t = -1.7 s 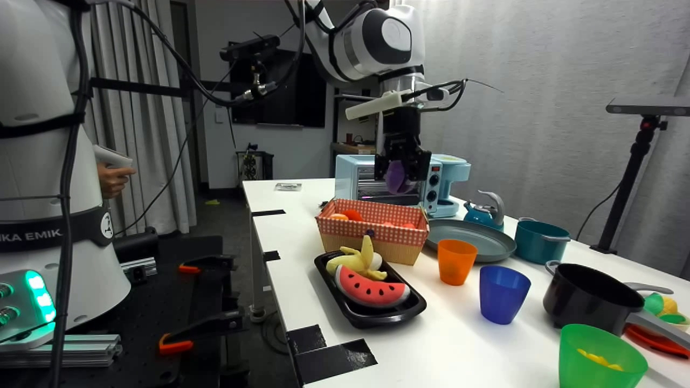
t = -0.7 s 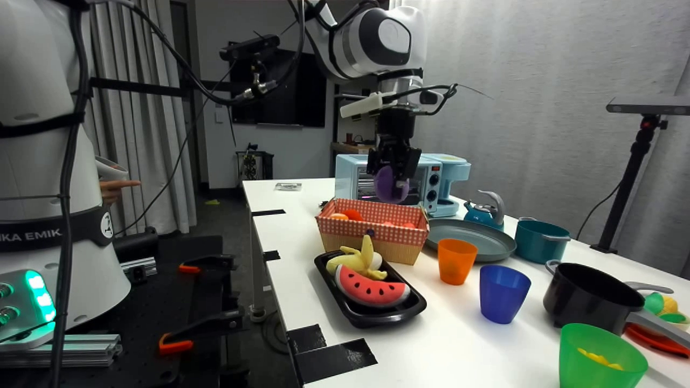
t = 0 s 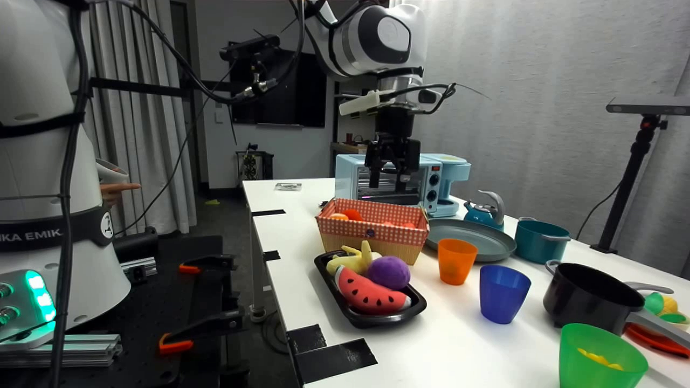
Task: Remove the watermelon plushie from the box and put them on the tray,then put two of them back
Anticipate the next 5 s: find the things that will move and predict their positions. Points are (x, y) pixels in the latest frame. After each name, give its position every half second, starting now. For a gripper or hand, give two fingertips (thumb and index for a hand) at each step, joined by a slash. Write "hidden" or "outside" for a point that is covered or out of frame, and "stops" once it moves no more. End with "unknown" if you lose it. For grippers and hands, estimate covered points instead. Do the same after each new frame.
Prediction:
human hand: (111, 183)/(140, 185) (99, 171)/(117, 174) outside outside outside outside outside outside outside outside outside
gripper: (400, 193)/(375, 188) (399, 192)/(375, 187) (396, 191)/(374, 185) (362, 220)/(344, 207) (362, 217)/(344, 205) (364, 223)/(345, 210) (368, 237)/(349, 224) (372, 254)/(354, 239) (370, 259)/(354, 244) (365, 258)/(358, 250) (363, 256)/(363, 255)

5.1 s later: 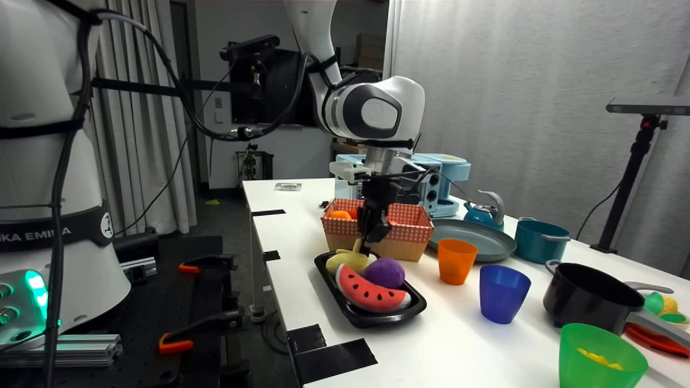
yellow banana plushie: (351, 262) (361, 249) (383, 226) (390, 213) (397, 199) (400, 194) (400, 224) stops
gripper: (363, 256)/(363, 255) (373, 244)/(373, 244) (392, 209)/(392, 209) (407, 179)/(407, 179) (413, 173)/(412, 173) (404, 181)/(404, 181) (410, 182)/(396, 185) (418, 183)/(394, 189) (408, 198)/(388, 201) (380, 217)/(371, 215) (355, 245)/(355, 237)

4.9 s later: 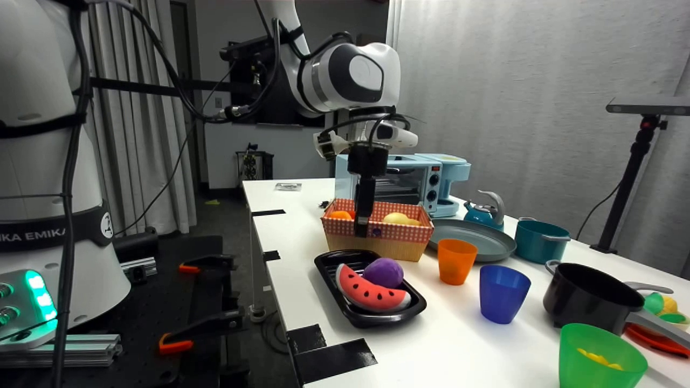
purple round plushie: (383, 276) (383, 276) (383, 276) (383, 276) (383, 276) (383, 276) (382, 274) (380, 269) (377, 262) (383, 277) (383, 277)
watermelon slice plushie: (370, 292) (370, 292) (370, 292) (370, 292) (370, 292) (370, 292) (370, 291) (373, 282) (382, 261) (401, 218) (404, 202)
gripper: (361, 237)/(359, 230) (341, 263)/(346, 253) (345, 269)/(348, 257) (356, 274)/(355, 260) (358, 280)/(354, 262) (354, 286)/(351, 267) (353, 287)/(352, 277) (355, 283)/(355, 281) (364, 256)/(363, 255) (384, 216)/(382, 216) (398, 192)/(396, 192)

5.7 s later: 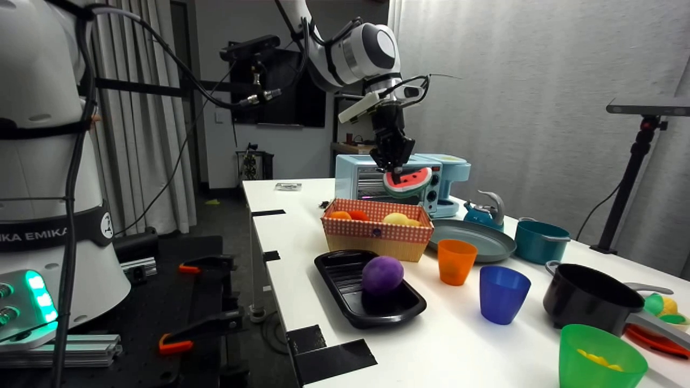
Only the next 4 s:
watermelon slice plushie: (408, 180) (399, 185) (397, 189) (378, 207) (372, 213) stops
gripper: (398, 183)/(396, 183) (389, 187)/(387, 187) (388, 187)/(383, 188) (396, 184)/(375, 187) (403, 182)/(376, 186) (403, 188)/(378, 190) (400, 194)/(376, 195) stops

